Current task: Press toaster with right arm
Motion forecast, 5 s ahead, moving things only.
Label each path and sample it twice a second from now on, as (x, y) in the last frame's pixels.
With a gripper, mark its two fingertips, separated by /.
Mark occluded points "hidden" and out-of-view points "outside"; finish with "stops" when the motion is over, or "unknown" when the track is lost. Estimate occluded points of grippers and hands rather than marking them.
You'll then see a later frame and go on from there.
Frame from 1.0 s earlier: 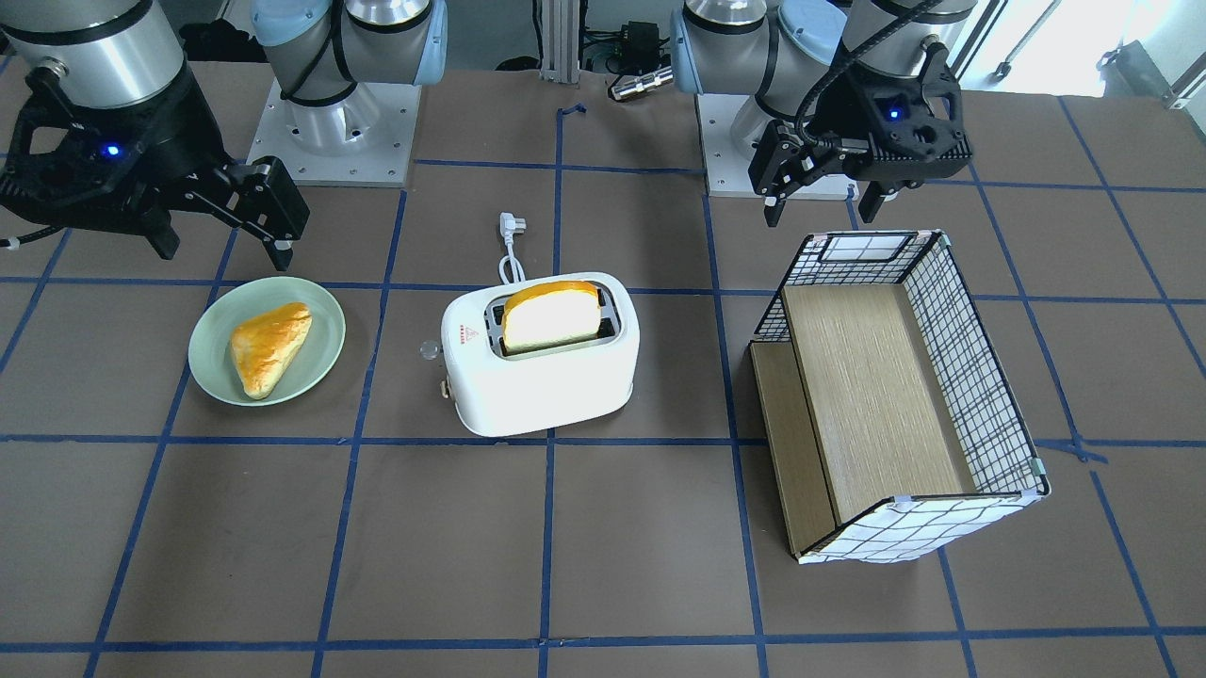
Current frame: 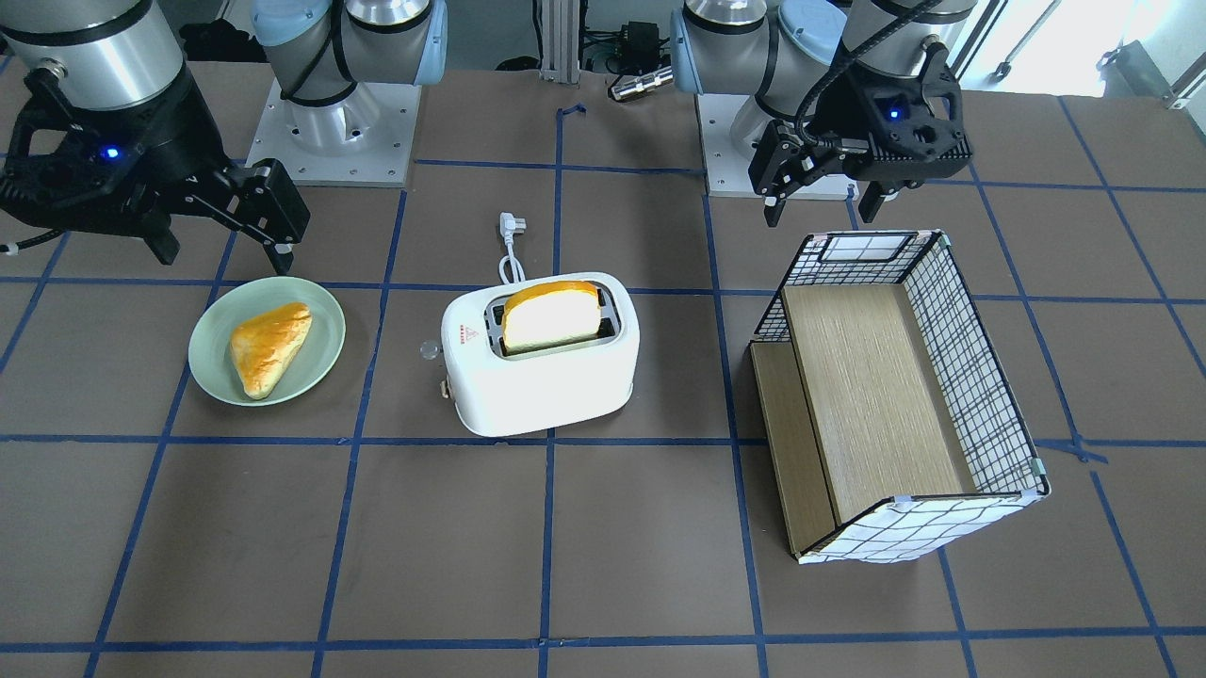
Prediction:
robot's right gripper: (285, 270)/(179, 259) (283, 273)/(181, 263) (285, 272)/(223, 267) (325, 281)/(325, 281) (398, 308)/(398, 308) (415, 350)/(415, 350) (420, 362)/(420, 362) (422, 374)/(422, 374) (421, 378)/(421, 378) (419, 366)/(418, 366) (426, 360)/(426, 360)

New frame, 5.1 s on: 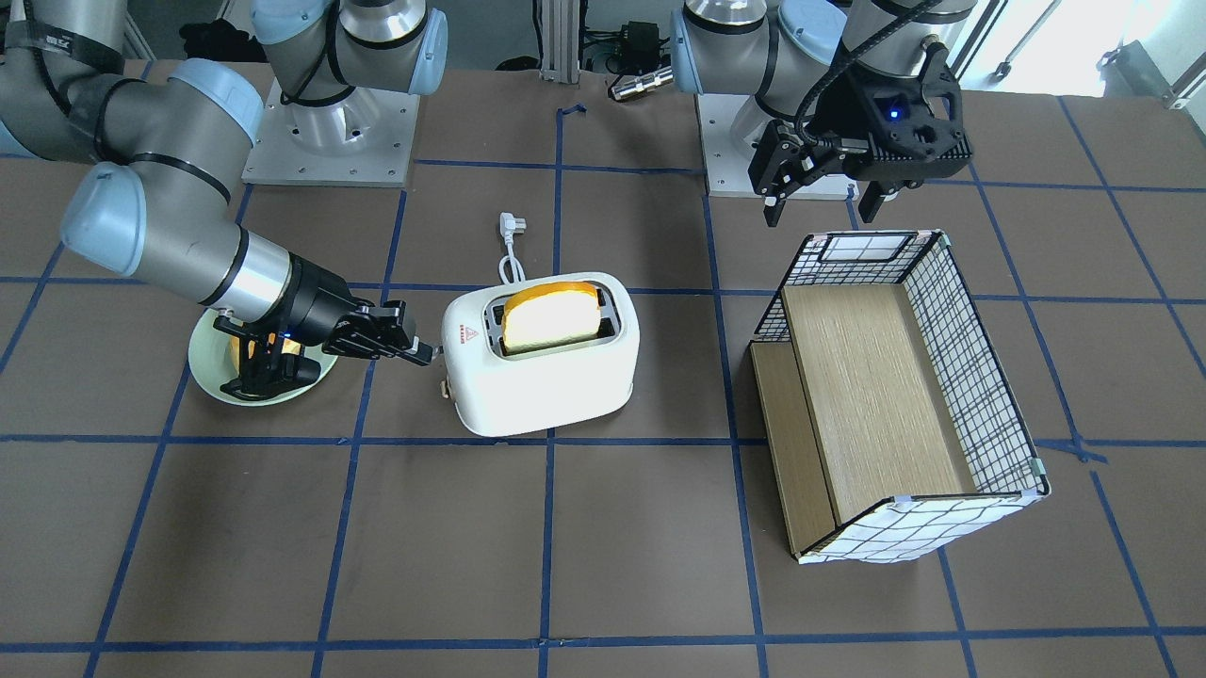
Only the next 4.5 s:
robot's right gripper: (428, 360)/(428, 360) (431, 363)/(430, 363) (431, 372)/(431, 372) (432, 373)/(432, 373) (427, 373)/(427, 373) (414, 368)/(414, 368) (380, 344)/(380, 344) (300, 292)/(300, 292) (271, 290)/(228, 285) (290, 296)/(188, 284)

